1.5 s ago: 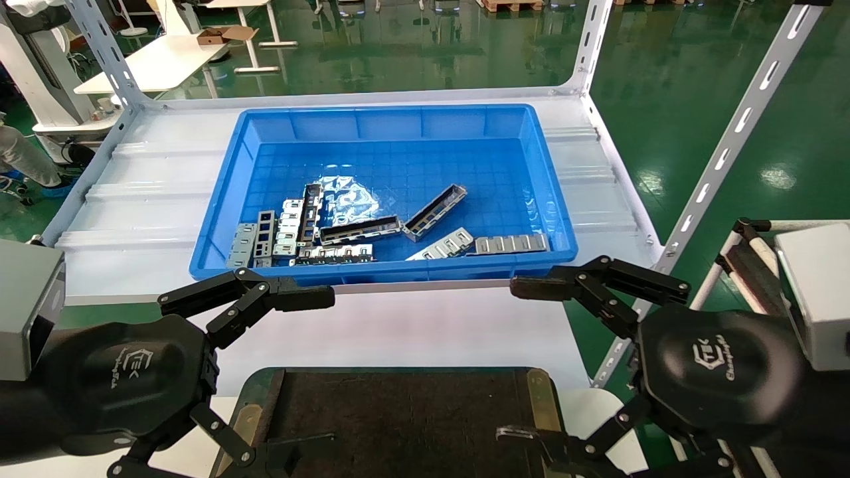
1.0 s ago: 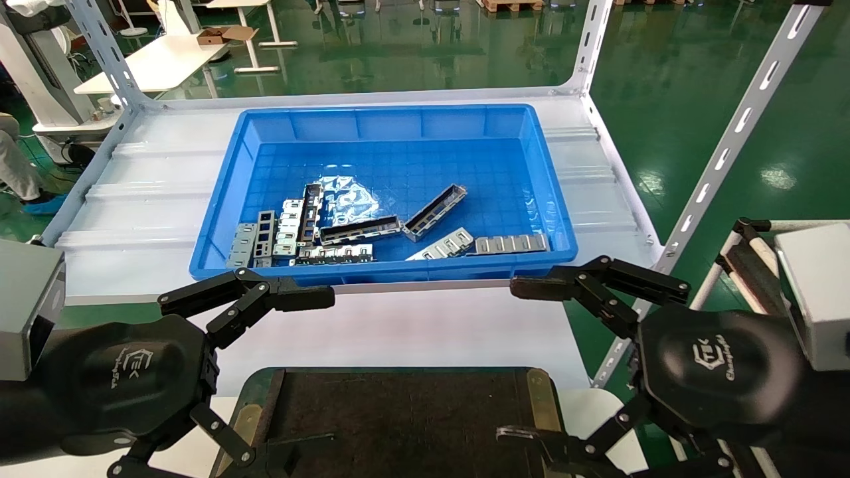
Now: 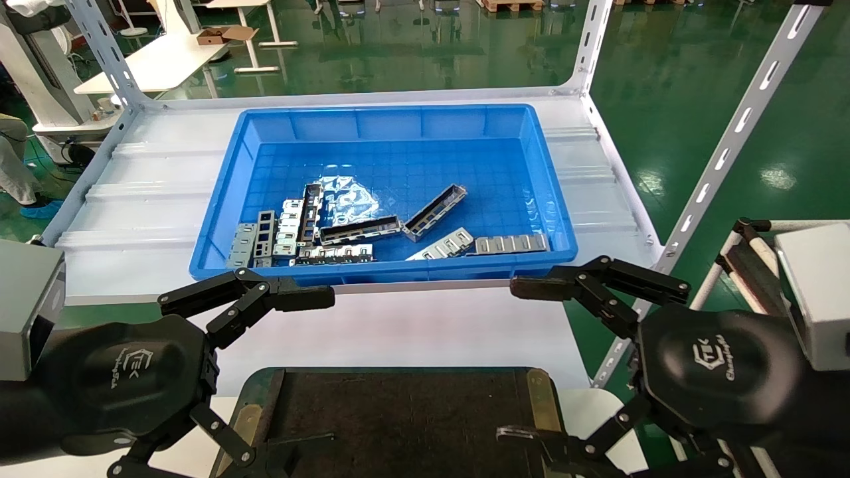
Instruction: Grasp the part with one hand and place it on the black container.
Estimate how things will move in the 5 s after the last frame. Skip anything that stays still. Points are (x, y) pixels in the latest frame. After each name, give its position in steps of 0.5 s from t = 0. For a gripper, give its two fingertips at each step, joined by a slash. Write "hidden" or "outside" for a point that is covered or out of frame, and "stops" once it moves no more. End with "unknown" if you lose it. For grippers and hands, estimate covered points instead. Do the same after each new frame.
long silver metal part: (434, 212) (434, 212) (434, 212) (434, 212) (434, 212) (434, 212) (434, 212) (432, 211) (424, 207) (446, 167) (457, 163)
robot's left gripper: (294, 421)/(297, 297) (329, 362)/(318, 263) (387, 251)/(358, 189) (436, 196)/(401, 154) (439, 198)/(404, 165) (426, 207)/(390, 177) (429, 209)/(395, 182) (423, 214)/(399, 195) (418, 208)/(407, 199) (434, 174)/(424, 166) (434, 172)/(426, 161)
robot's right gripper: (528, 425)/(533, 307) (528, 425)/(533, 307) (528, 425)/(533, 307) (528, 425)/(533, 307) (528, 425)/(533, 307) (528, 425)/(533, 308) (523, 417)/(529, 312) (512, 393)/(517, 327) (507, 369)/(509, 347) (507, 361)/(508, 355) (507, 360)/(508, 355)

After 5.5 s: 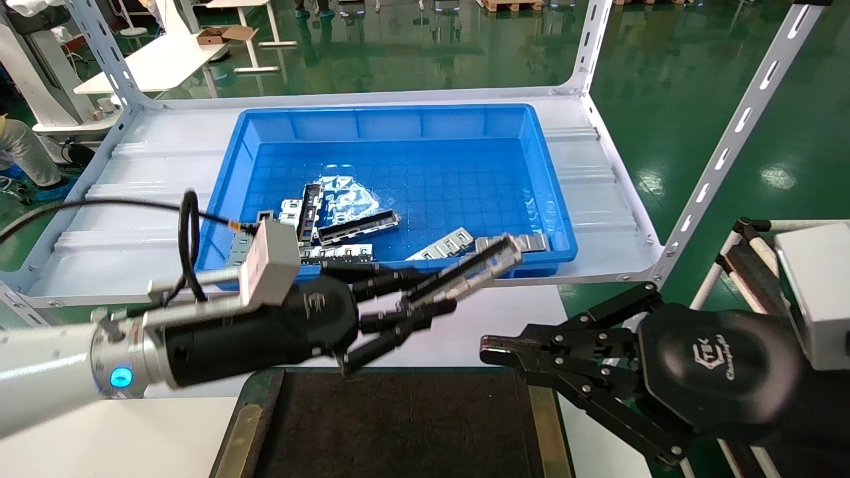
long silver metal part: (461, 276) (460, 379) (457, 454) (448, 425) (451, 411) (449, 414) (451, 422) (452, 429) stops
robot's left gripper: (427, 283)/(420, 267) (436, 409)/(428, 394) (433, 461)/(423, 452) (438, 434)/(427, 431) (445, 419)/(434, 419) (442, 428)/(432, 428) (440, 440)/(429, 442) (441, 441)/(429, 443) (449, 429)/(428, 431) (469, 437)/(434, 430) (474, 474)/(433, 441)
robot's right gripper: (507, 360)/(508, 355) (507, 360)/(508, 355) (507, 360)/(508, 355) (507, 360)/(508, 355) (507, 360)/(508, 355) (507, 360)/(508, 355) (507, 360)/(508, 355) (507, 363)/(508, 352) (509, 381)/(512, 337) (519, 409)/(524, 317) (527, 423)/(533, 308)

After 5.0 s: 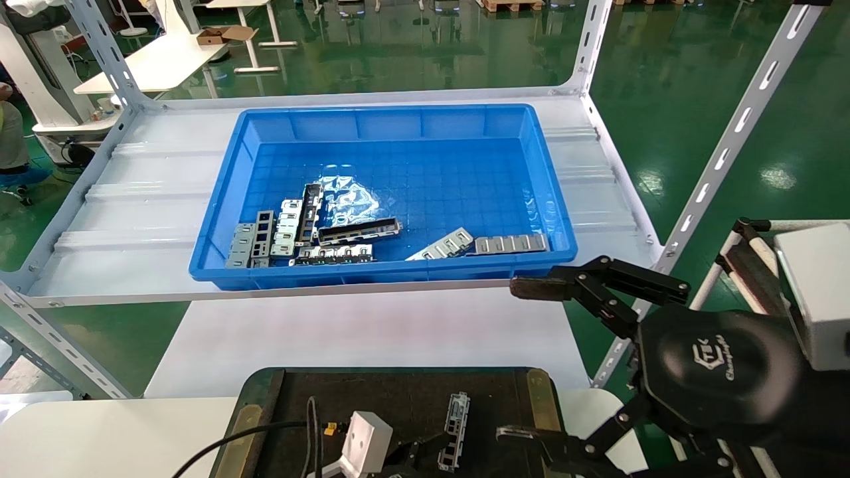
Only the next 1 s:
robot's left gripper: (474, 474)/(433, 441) outside/(397, 454) outside/(345, 468)

